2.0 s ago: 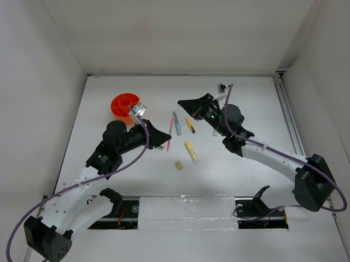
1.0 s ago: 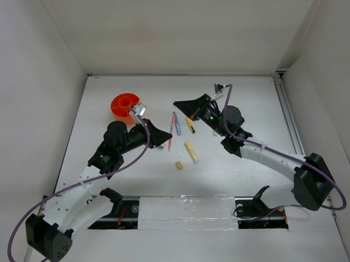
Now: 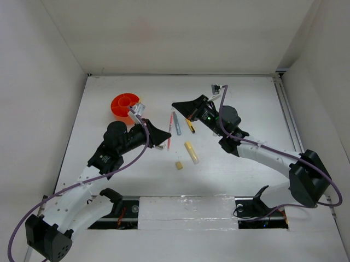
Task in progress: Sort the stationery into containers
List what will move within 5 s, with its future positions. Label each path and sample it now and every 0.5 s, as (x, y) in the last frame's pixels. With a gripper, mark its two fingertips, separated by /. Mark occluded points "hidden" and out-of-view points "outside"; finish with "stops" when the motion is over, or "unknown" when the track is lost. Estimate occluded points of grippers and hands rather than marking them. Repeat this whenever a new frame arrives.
pink pen: (170, 129) (170, 128) (170, 129) (169, 128) (169, 125) (167, 126) (164, 129) (162, 131) (161, 130) hidden hidden
robot's left gripper: (170, 133)/(170, 133) (170, 132)/(170, 133) (169, 133)/(170, 133) (169, 131)/(169, 131) (168, 128)/(169, 128) (167, 128)/(167, 129) (164, 131)/(164, 131) (162, 133)/(163, 133) (161, 131)/(162, 131) (156, 116)/(157, 116) (143, 97)/(144, 97)
robot's right gripper: (173, 103)/(173, 103) (173, 104)/(173, 104) (172, 105)/(172, 105) (171, 107)/(171, 107) (169, 108)/(169, 108) (168, 109)/(168, 109) (163, 112)/(163, 112) (161, 115)/(161, 115) (159, 122)/(161, 121) (163, 134)/(168, 129) (180, 124)/(187, 117)

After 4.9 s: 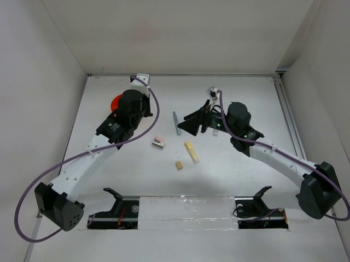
robot's left gripper: (147, 101)/(148, 101) (128, 93)/(129, 93) (137, 92)/(138, 92) (138, 99)/(139, 99) (138, 102)/(138, 102) (134, 104)/(136, 105) (132, 103)/(137, 106) (114, 72)/(137, 79) (103, 84)/(125, 76) (114, 108)/(134, 99) (119, 108)/(139, 100)
robot's right gripper: (177, 125)/(184, 118) (180, 126)/(187, 119) (178, 129)/(185, 122) (178, 130)/(185, 124) (178, 130)/(185, 124) (178, 130)/(185, 124) (178, 131)/(184, 124) (182, 125)/(195, 119) (190, 124)/(206, 119) (209, 125)/(226, 124) (212, 126)/(224, 127)

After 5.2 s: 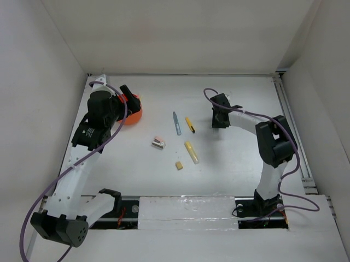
green highlighter: (216, 126) (205, 120) (166, 114) (157, 116) (150, 103) (141, 80) hidden (126, 87) hidden hidden (130, 97)
robot's left gripper: (119, 108)/(139, 100) (137, 106)/(154, 102) (145, 108)/(160, 104) (147, 105)/(158, 102) (153, 98)/(155, 97) (135, 64)/(138, 64) (125, 68)/(128, 68) (125, 80)/(128, 79) (126, 86)/(129, 85) (119, 89)/(134, 84) (104, 67)/(123, 58)
robot's right gripper: (216, 126)/(219, 126) (203, 123)/(207, 123) (164, 115)/(167, 114) (154, 118)/(157, 115) (148, 115)/(161, 106) (176, 118)/(190, 109) (177, 125)/(190, 115) (176, 127)/(189, 117) (176, 127)/(189, 117) (176, 127)/(189, 117) (176, 133)/(191, 125)

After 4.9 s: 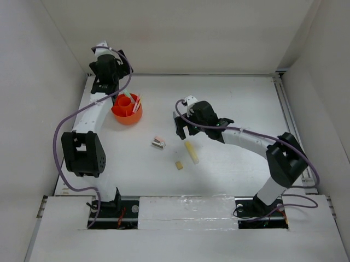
yellow highlighter: (191, 152) (191, 152) hidden (188, 145) (184, 112) (173, 94) (163, 83) (137, 68) (127, 83) hidden hidden
robot's left gripper: (108, 72)/(127, 64) (95, 61)/(112, 45) (97, 76)/(112, 58) (111, 75)/(127, 60) (150, 90)/(162, 81) (166, 90)/(176, 82) (170, 85)/(171, 85) (135, 60)/(137, 59) (124, 75)/(126, 74) (124, 78)/(126, 77) (128, 86)/(130, 86)
robot's right gripper: (177, 132)/(191, 124) (186, 148)/(201, 141) (191, 160)/(202, 155) (191, 156)/(195, 155) (186, 112)/(190, 111) (174, 100)/(178, 99) (165, 102)/(177, 97) (178, 122)/(193, 115) (181, 127)/(195, 119) stops

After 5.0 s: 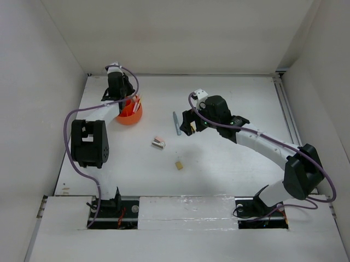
small pink stapler: (159, 143) (159, 143) (159, 143) (159, 143) (159, 143) (159, 143) (159, 140) (158, 129) (152, 123) hidden (120, 99)
robot's left gripper: (129, 86)/(131, 86) (124, 89)/(134, 86) (111, 65)/(130, 58) (104, 71)/(122, 58) (101, 109)/(116, 94) (100, 123)/(115, 108) (103, 122)/(119, 107) (136, 130)/(147, 120) (141, 124)/(150, 116) (144, 120)/(146, 118) (116, 96)/(118, 93)
robot's right gripper: (180, 128)/(194, 119) (180, 128)/(194, 120) (180, 128)/(195, 121) (176, 128)/(192, 121) (164, 146)/(176, 134) (157, 150)/(166, 138) (160, 145)/(164, 141) (159, 132)/(163, 128) (151, 127)/(155, 123) (142, 129)/(146, 124) (155, 134)/(167, 122)

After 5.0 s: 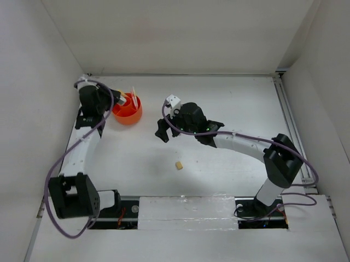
small pink stapler: (120, 99) (102, 91) (111, 103) (111, 102) (111, 102) (112, 102) (116, 109) (116, 111) hidden hidden hidden
robot's left gripper: (116, 96)/(118, 93) (101, 87)/(104, 85) (107, 100)/(110, 98) (104, 94)/(107, 92) (107, 100)/(110, 97) (108, 99)/(111, 97) (107, 102)/(112, 97) (89, 103)/(100, 88) (100, 103)/(112, 83) (114, 121)/(128, 104) (121, 129)/(136, 114)
robot's right gripper: (155, 134)/(167, 122) (161, 138)/(173, 125) (164, 140)/(175, 126) (164, 141)/(175, 127) (163, 143)/(174, 129) (163, 143)/(174, 130) (163, 143)/(174, 130) (168, 138)/(181, 127) (180, 162)/(195, 153) (176, 171)/(188, 164) (179, 165)/(180, 164)

